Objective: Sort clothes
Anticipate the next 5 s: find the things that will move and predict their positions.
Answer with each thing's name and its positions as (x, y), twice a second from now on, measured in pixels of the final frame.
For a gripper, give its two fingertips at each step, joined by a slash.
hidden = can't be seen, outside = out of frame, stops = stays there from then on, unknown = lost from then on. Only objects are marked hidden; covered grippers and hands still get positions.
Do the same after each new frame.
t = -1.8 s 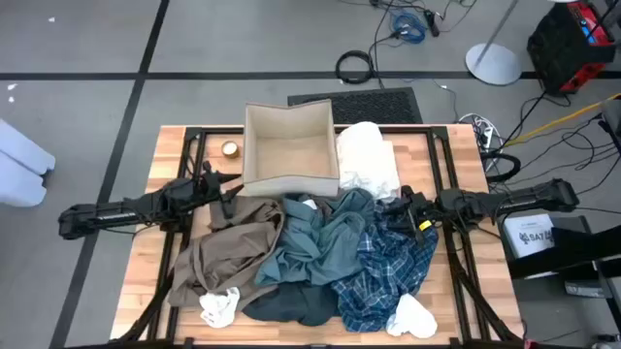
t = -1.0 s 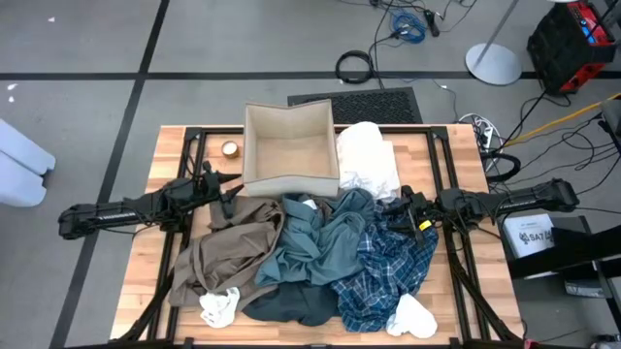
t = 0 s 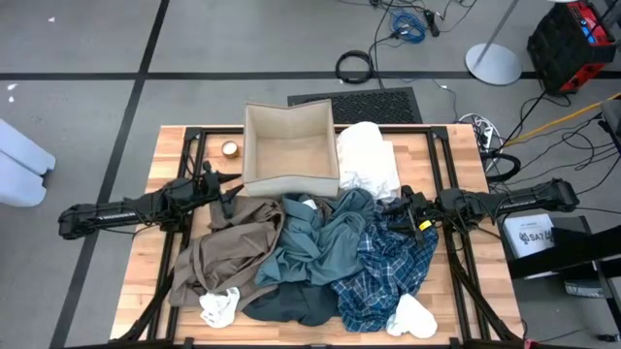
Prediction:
robot's left gripper: (243, 176)/(247, 185) (243, 176)/(247, 185) (243, 177)/(247, 185) (243, 177)/(247, 185) (243, 177)/(247, 185) (243, 176)/(247, 185) (243, 176)/(247, 185) (244, 176)/(248, 185) (247, 182)/(249, 188) (225, 175)/(222, 187) (265, 186)/(264, 197)
robot's right gripper: (383, 227)/(380, 215) (383, 227)/(380, 215) (383, 227)/(380, 215) (383, 227)/(380, 215) (383, 227)/(380, 215) (382, 223)/(380, 211) (382, 220)/(380, 207) (385, 216)/(382, 203) (392, 216)/(387, 203) (409, 210)/(399, 198) (384, 221)/(378, 209)

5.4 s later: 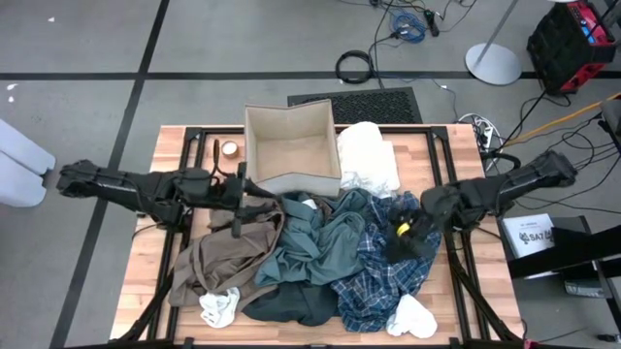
white sock: (411, 318) (411, 318) (410, 318) (409, 318) (405, 307) (398, 289) (382, 252) (359, 195) (320, 141) (294, 120) (287, 122)
robot's left gripper: (276, 195)/(275, 208) (275, 194)/(275, 206) (275, 195)/(274, 208) (276, 194)/(275, 207) (276, 194)/(276, 206) (276, 194)/(276, 206) (280, 196)/(280, 209) (267, 194)/(269, 205) (250, 187)/(250, 200) (248, 194)/(246, 206) (248, 194)/(246, 206)
robot's right gripper: (386, 267)/(381, 259) (397, 315)/(401, 307) (415, 314)/(423, 303) (413, 311)/(419, 299) (420, 303)/(420, 303) (405, 284)/(405, 284) (394, 250)/(394, 250) (374, 192)/(374, 192) (333, 125)/(333, 125) (283, 123)/(283, 123) (290, 109)/(292, 106)

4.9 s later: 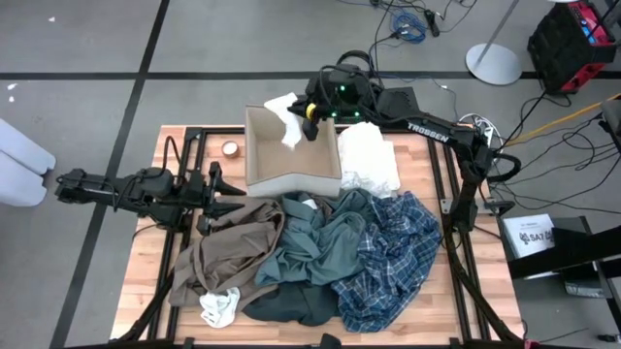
white sock: (286, 118) (290, 138) (294, 157) (296, 165) stops
white sock: (219, 307) (219, 307) (219, 307) (219, 307) (219, 307) (219, 307) (219, 307) (220, 307) (222, 307) (225, 305) (244, 277)
robot's left gripper: (248, 194)/(246, 206) (248, 194)/(246, 206) (248, 213)/(243, 225) (247, 275)/(241, 282) (218, 303)/(220, 309) (211, 313)/(213, 320) (206, 298)/(209, 306) (202, 290)/(209, 302) (204, 291)/(211, 304) (211, 302)/(211, 303) (233, 279)/(233, 279)
robot's right gripper: (288, 109)/(289, 107) (292, 115)/(297, 105) (304, 135)/(307, 124) (319, 167)/(320, 154) (323, 182)/(322, 169) (324, 183)/(322, 169) (324, 183)/(322, 169) (323, 182)/(321, 168) (323, 182)/(321, 168) (323, 182)/(321, 168) (322, 203)/(317, 189)

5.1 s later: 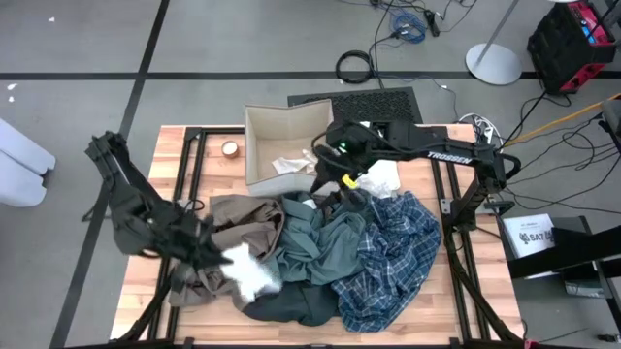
white sock: (248, 271) (243, 230) (238, 207) (240, 194) (241, 186) (252, 182) (290, 148) (303, 128) (293, 143) (294, 157) (294, 165)
robot's left gripper: (233, 261)/(233, 261) (234, 224)/(234, 224) (227, 207)/(227, 207) (232, 187)/(232, 187) (234, 186)/(234, 187) (237, 185)/(238, 194) (230, 184)/(231, 193) (245, 195)/(248, 204) (265, 202)/(267, 213) (272, 195)/(274, 206) (280, 194)/(281, 206)
robot's right gripper: (316, 210)/(309, 196) (275, 218)/(266, 202) (261, 227)/(250, 213) (245, 221)/(240, 203) (240, 192)/(241, 178) (249, 179)/(249, 179) (293, 122)/(293, 122) (291, 107)/(291, 107) (287, 125)/(287, 125) (295, 138)/(299, 131) (309, 152)/(307, 139)

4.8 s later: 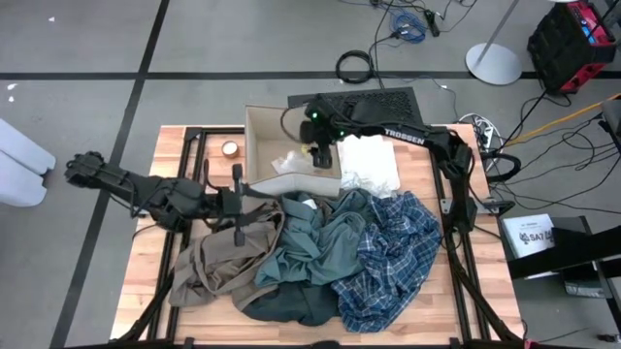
robot's left gripper: (277, 197)/(277, 209) (286, 194)/(287, 205) (286, 199)/(286, 210) (285, 201)/(285, 212) (285, 196)/(286, 207) (287, 194)/(288, 204) (289, 193)/(290, 203) (307, 212)/(305, 224) (308, 200)/(307, 211) stops
robot's right gripper: (308, 151)/(308, 138) (325, 119)/(329, 106) (368, 116)/(377, 111) (365, 132)/(375, 128) (364, 137)/(368, 136) (364, 131)/(364, 131) (393, 111)/(393, 111) (407, 125)/(407, 125) (370, 147)/(377, 142) (364, 131)/(374, 125) (377, 129)/(390, 124)

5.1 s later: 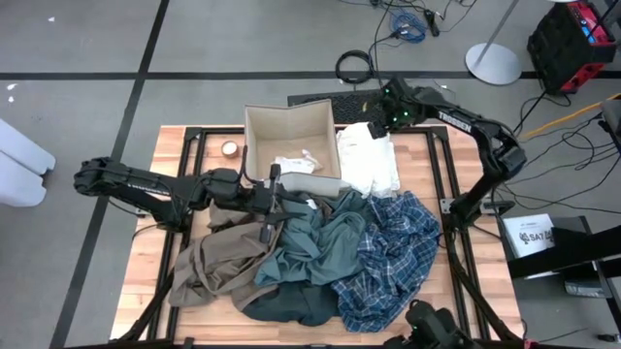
white shirt: (368, 160) (368, 161) (369, 163) (381, 162) (417, 183) (443, 171) (416, 141) (417, 127) (449, 141) (391, 111) (408, 133)
robot's left gripper: (308, 203)/(306, 214) (308, 203)/(306, 214) (308, 203)/(306, 214) (308, 202)/(307, 213) (317, 204)/(315, 215) (324, 202)/(323, 213) (306, 197)/(304, 209) (329, 210)/(328, 221) (357, 221)/(354, 240) (356, 186)/(367, 204) (348, 184)/(361, 200)
robot's right gripper: (375, 134)/(388, 129) (377, 156)/(382, 153) (379, 151)/(379, 151) (406, 144)/(406, 144) (453, 152)/(453, 151) (495, 112)/(494, 112) (459, 60)/(459, 59) (495, 31)/(495, 31) (484, 31)/(484, 31) (460, 31)/(460, 30) (455, 37)/(454, 37)

